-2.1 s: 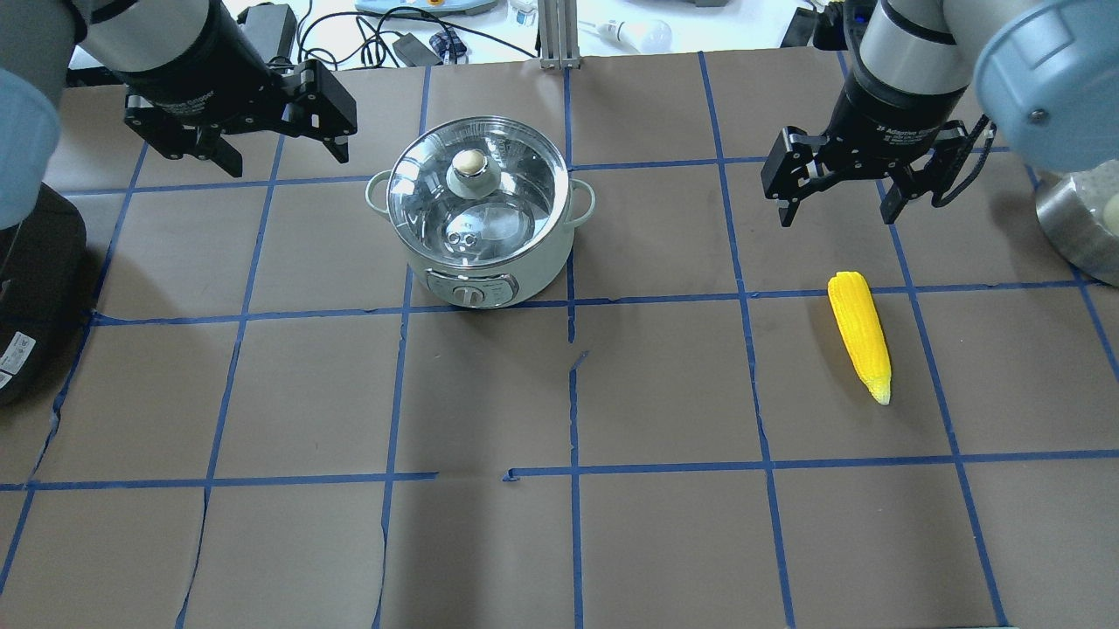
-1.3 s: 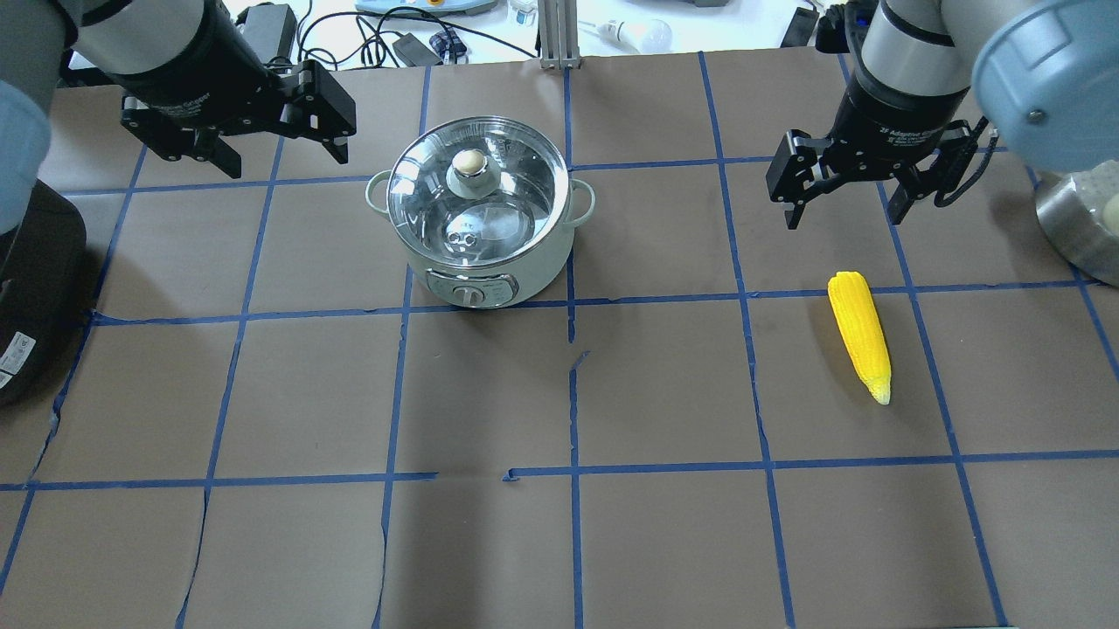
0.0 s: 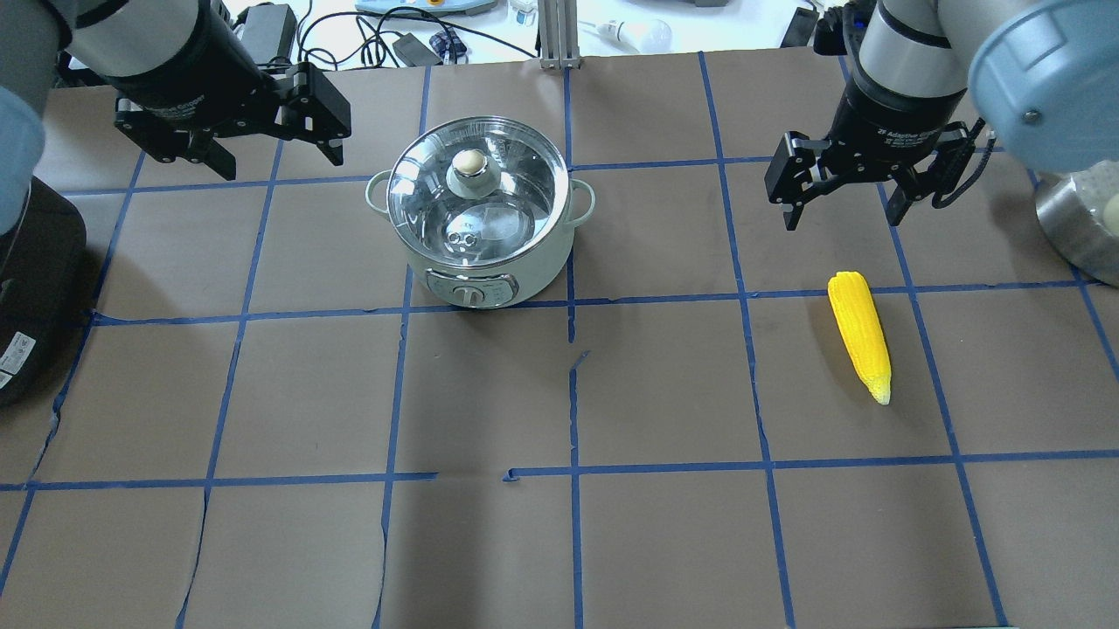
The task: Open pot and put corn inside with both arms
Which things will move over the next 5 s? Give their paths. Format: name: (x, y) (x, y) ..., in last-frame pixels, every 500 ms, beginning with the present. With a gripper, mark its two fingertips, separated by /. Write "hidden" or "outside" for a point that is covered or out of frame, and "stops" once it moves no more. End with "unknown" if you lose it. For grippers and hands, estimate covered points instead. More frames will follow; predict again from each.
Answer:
yellow corn cob: (860, 335) (860, 335) (860, 335) (860, 335) (860, 335) (860, 335) (860, 335) (860, 335) (861, 331) (861, 304) (792, 224)
robot's left gripper: (238, 171)/(336, 157) (237, 179)/(335, 165) (236, 176)/(333, 161) (241, 174)/(339, 159) (242, 172)/(340, 158) (243, 171)/(340, 156) (263, 197)/(353, 184) (320, 180)/(397, 164) (400, 150)/(469, 134) (429, 165)/(493, 158) (439, 169)/(492, 163)
robot's right gripper: (792, 223)/(885, 220) (791, 225)/(884, 221) (792, 225)/(885, 221) (798, 222)/(890, 220) (825, 227)/(911, 223) (882, 261)/(960, 261) (850, 305)/(917, 300) (831, 323)/(893, 318) (826, 318)/(884, 314) (842, 287)/(871, 284) (780, 192)/(812, 190)

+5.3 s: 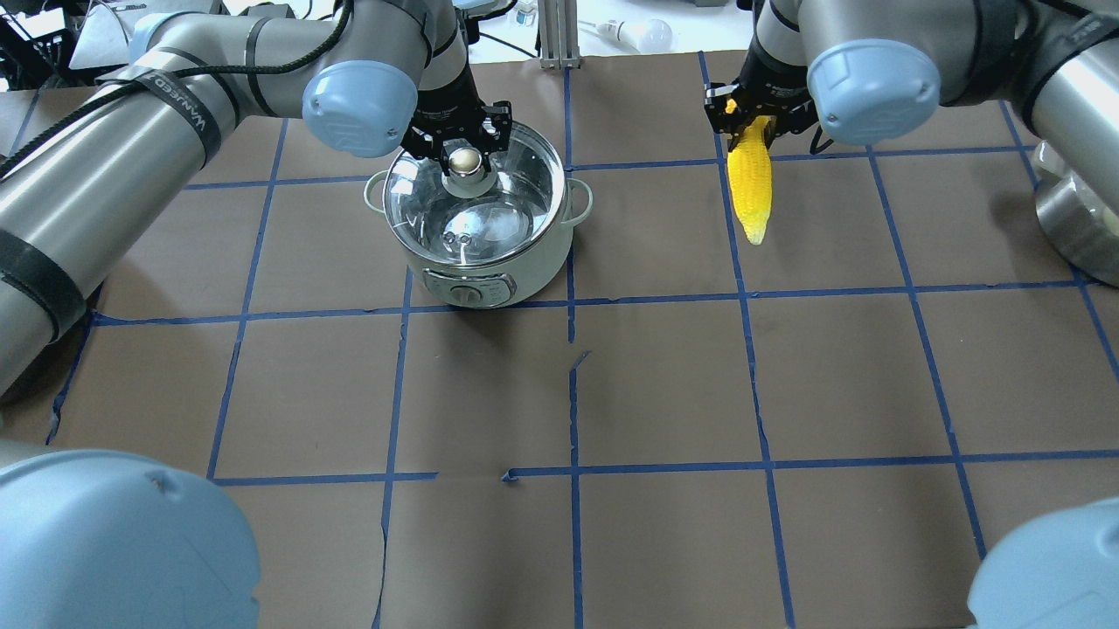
glass pot lid: (474, 190) (457, 169) (349, 184) (261, 228) (250, 255) (244, 281) (239, 307) (240, 316) stops
yellow corn cob: (750, 176) (712, 169) (649, 153) (544, 141) (521, 160) (504, 182) (487, 203) stops
robot's left gripper: (449, 169)/(484, 165) (433, 142)/(471, 138) (324, 155)/(362, 152) (231, 199)/(269, 198) (194, 247)/(229, 246) (202, 267)/(235, 267) (212, 291)/(244, 291) (210, 299)/(245, 299) (195, 272)/(257, 272) (212, 209)/(284, 208) (246, 191)/(336, 189)
robot's right gripper: (732, 146)/(762, 147) (699, 139)/(723, 141) (643, 119)/(666, 125) (538, 106)/(561, 112) (485, 132)/(508, 133) (473, 141)/(503, 139) (456, 137)/(523, 132) (543, 145)/(615, 143) (681, 138)/(762, 140) (731, 201)/(819, 195) (743, 211)/(833, 205)

